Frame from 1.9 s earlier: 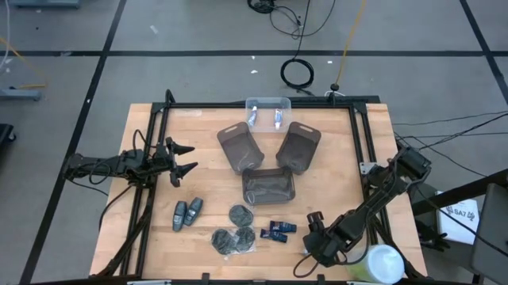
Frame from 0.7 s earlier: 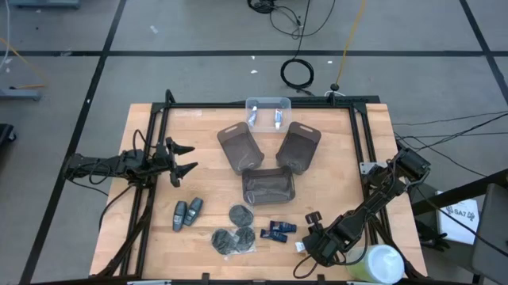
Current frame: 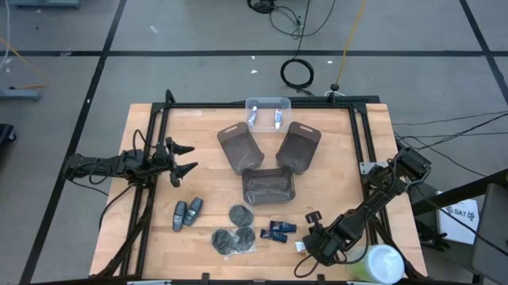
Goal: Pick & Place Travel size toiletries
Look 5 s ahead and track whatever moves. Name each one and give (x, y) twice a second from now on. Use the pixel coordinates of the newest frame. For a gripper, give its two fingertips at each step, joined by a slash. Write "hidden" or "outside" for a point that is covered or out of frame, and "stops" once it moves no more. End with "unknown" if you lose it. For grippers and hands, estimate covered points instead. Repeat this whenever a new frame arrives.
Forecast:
small white toothpaste tube: (307, 245) (308, 243) (305, 236) (301, 219) (295, 195) (289, 170) (290, 142) (293, 126) (290, 119) (281, 116) (273, 113)
robot's right gripper: (312, 243)/(310, 238) (313, 241)/(311, 236) (311, 238)/(310, 234) (305, 222)/(304, 218) (292, 204)/(292, 201) (286, 171)/(287, 168) (288, 142)/(289, 139) (292, 126)/(294, 124) (286, 117)/(288, 115) (271, 104)/(273, 102) (268, 112)/(270, 111)

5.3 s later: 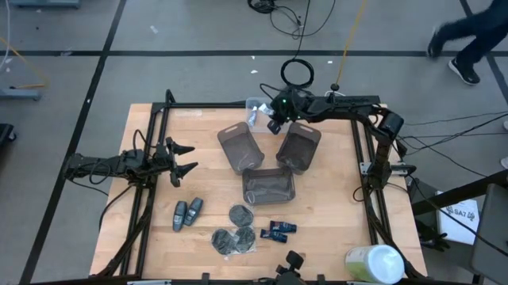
robot's right gripper: (269, 116)/(271, 114) (270, 116)/(271, 114) (270, 116)/(271, 114) (268, 117)/(272, 112) (266, 112)/(270, 106) (272, 127)/(274, 122) (293, 147)/(294, 141) (302, 178)/(301, 173) (306, 200)/(304, 194) (295, 220)/(294, 213) (291, 237)/(289, 224)

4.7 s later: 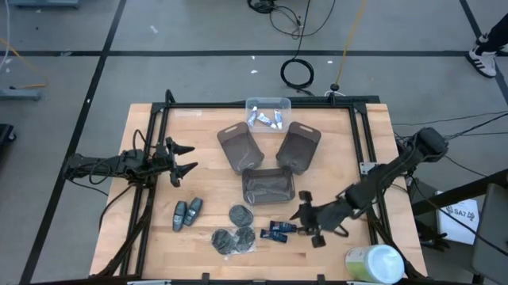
dark blue tube: (283, 226) (283, 226) (283, 226) (282, 226) (282, 226) (281, 225) (281, 226) (284, 224) (289, 219) (291, 210) (286, 191)
robot's right gripper: (292, 228)/(290, 220) (292, 237)/(289, 224) (290, 233)/(288, 221) (292, 230)/(290, 222) (292, 231)/(290, 221) (288, 228)/(286, 218) (288, 228)/(287, 221) (292, 226)/(291, 220) (299, 221)/(297, 214) (298, 213)/(297, 205) (293, 195)/(293, 187)

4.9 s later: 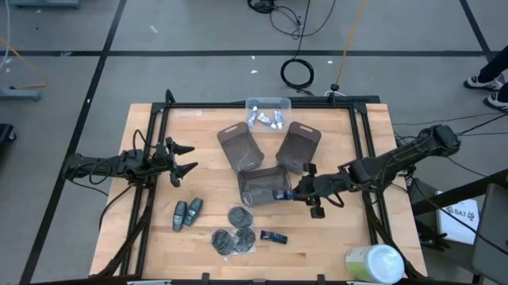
dark blue tube: (286, 195) (289, 176) (294, 156) (299, 142) (304, 137) (305, 140) (299, 148) (294, 155) (292, 159) stops
robot's right gripper: (294, 198)/(293, 191) (295, 180)/(295, 173) (298, 160)/(300, 154) (305, 145)/(308, 140) (310, 141)/(313, 136) (307, 140)/(311, 134) (308, 140)/(311, 134) (299, 148)/(302, 142) (285, 187)/(284, 179) (287, 239)/(282, 229) (277, 245)/(275, 231)

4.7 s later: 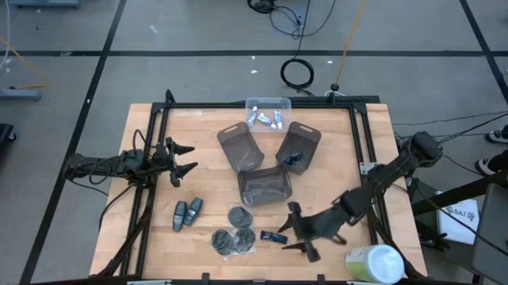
dark blue tube: (274, 237) (274, 237) (273, 237) (272, 236) (272, 236) (272, 236) (276, 231) (281, 219) (281, 197) (284, 169) (293, 148)
robot's right gripper: (283, 247)/(278, 232) (279, 244)/(277, 231) (274, 244)/(273, 233) (275, 239)/(274, 230) (275, 237)/(274, 231) (275, 239)/(274, 232) (281, 234)/(280, 227) (287, 224)/(285, 216) (288, 199)/(287, 192) (289, 171)/(289, 164) (296, 148)/(298, 143)

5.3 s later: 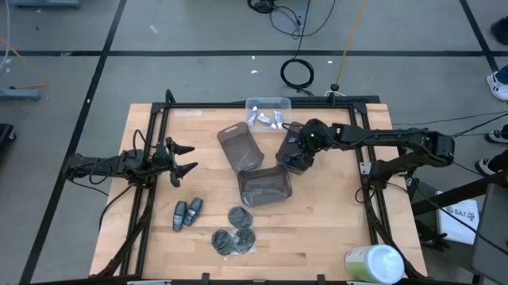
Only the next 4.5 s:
robot's right gripper: (298, 146)/(300, 141) (301, 146)/(303, 141) (301, 146)/(304, 140) (301, 146)/(304, 140) (294, 144)/(296, 138) (305, 161)/(305, 160) (312, 163)/(312, 163) (315, 164)/(315, 164) (316, 165)/(316, 165) (318, 167)/(318, 167)

